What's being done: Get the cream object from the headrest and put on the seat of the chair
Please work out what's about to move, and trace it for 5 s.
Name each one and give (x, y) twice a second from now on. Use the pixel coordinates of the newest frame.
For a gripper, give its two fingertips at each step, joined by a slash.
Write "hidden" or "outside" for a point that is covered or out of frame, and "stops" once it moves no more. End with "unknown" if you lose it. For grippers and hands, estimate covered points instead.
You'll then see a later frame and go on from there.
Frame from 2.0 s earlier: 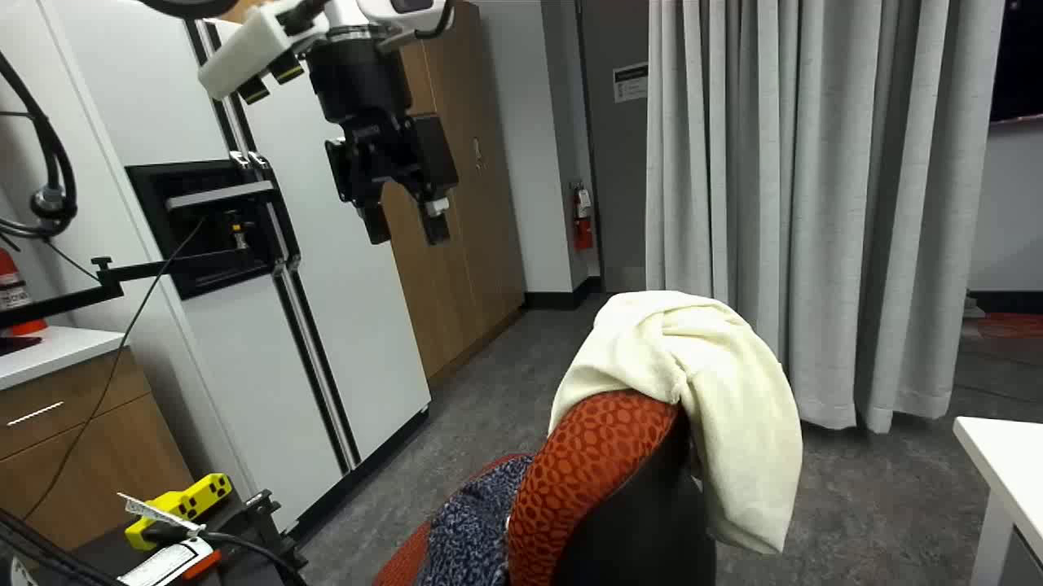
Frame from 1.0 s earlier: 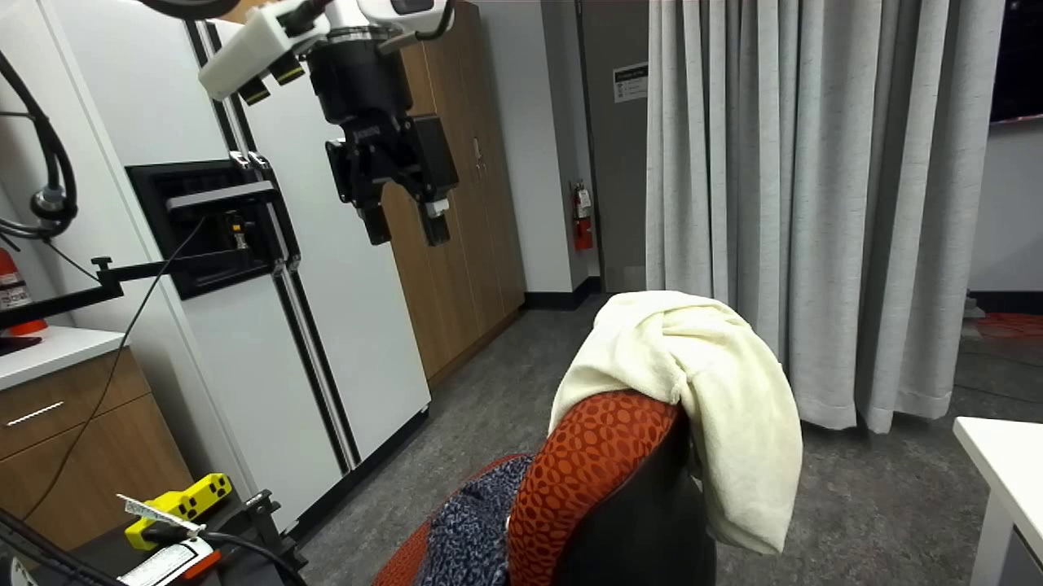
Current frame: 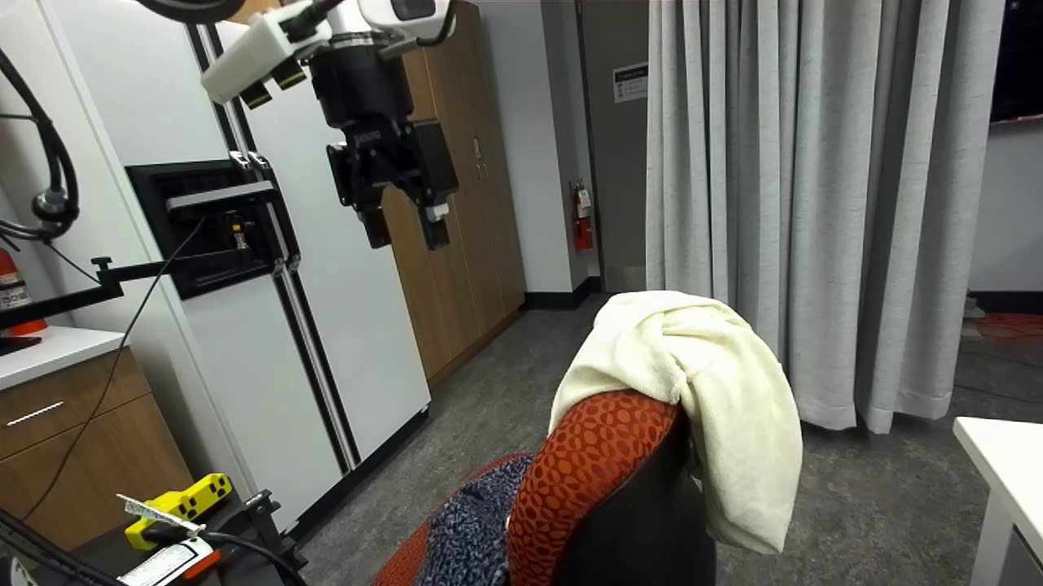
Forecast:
gripper: (439, 247)/(386, 247) (406, 313)/(369, 308) (409, 322)/(372, 316) (432, 314)/(394, 307) (503, 282)/(458, 278) (499, 289)/(455, 284) (547, 271)/(500, 267) (628, 282)/(572, 279) (666, 300)/(607, 296) (672, 337)/(619, 328) (663, 337)/(642, 334)

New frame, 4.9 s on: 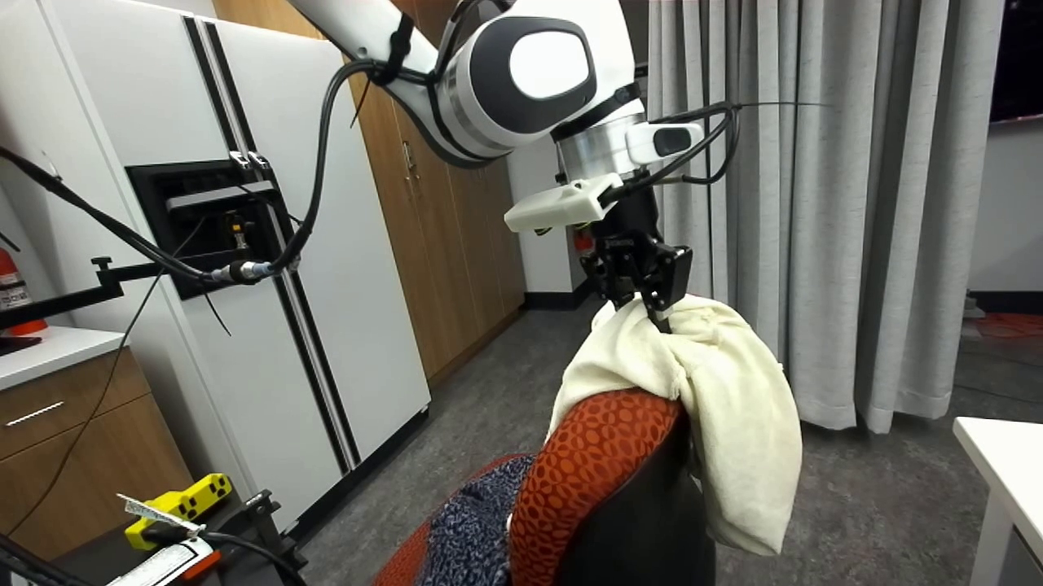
cream sweatshirt: (691, 400) (684, 390) (673, 381) (665, 376) (665, 376) (661, 379) (638, 381) (588, 367) (519, 335) (471, 258) (494, 263)
red swivel chair: (574, 501) (585, 493) (594, 488) (600, 485) (600, 484) (598, 485) (588, 490) (580, 491) (578, 484) (576, 479) (563, 479)
dark blue knitted garment: (486, 529) (495, 529) (505, 530) (512, 531) (512, 531) (509, 531) (499, 533) (476, 541) (442, 556) (412, 571) hidden
gripper: (663, 339)/(637, 335) (672, 321)/(663, 320) (684, 307)/(675, 306) (680, 307)/(672, 306) (665, 312)/(656, 311) (624, 342)/(614, 339) (565, 350)/(555, 348) (478, 302)/(469, 303) (446, 213)/(439, 216) (455, 99)/(449, 104) (455, 93)/(448, 98)

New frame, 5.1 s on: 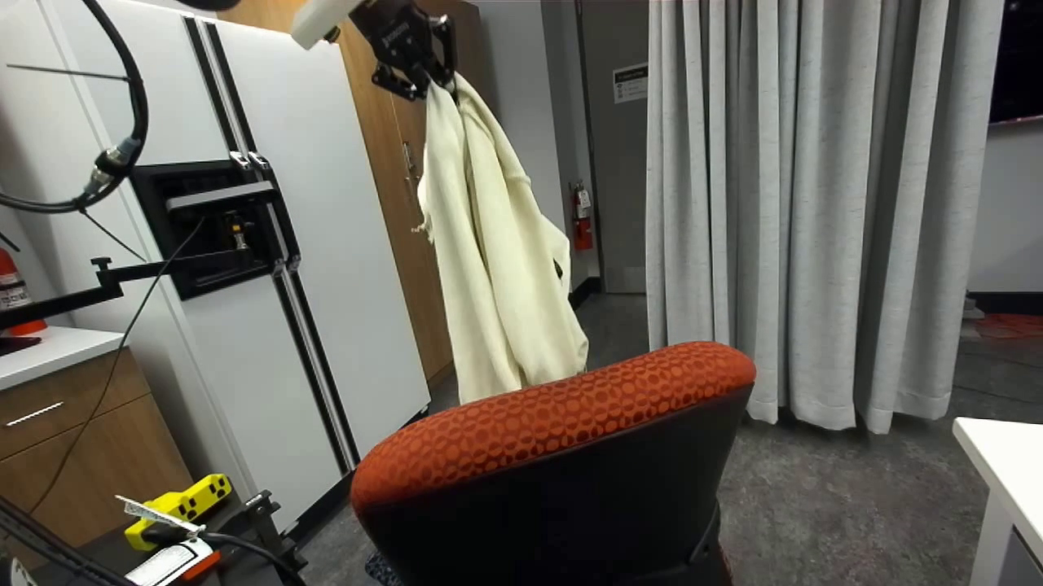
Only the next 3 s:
cream sweatshirt: (499, 269) hidden hidden hidden (546, 487) (551, 487) (555, 489)
red swivel chair: (561, 479) (541, 482) (528, 489) (522, 495) stops
dark blue knitted garment: hidden hidden hidden hidden (627, 539) (617, 538) (603, 535)
gripper: (460, 109)/(453, 114) (497, 218)/(461, 230) (522, 224)/(469, 240) (526, 212)/(470, 226) stops

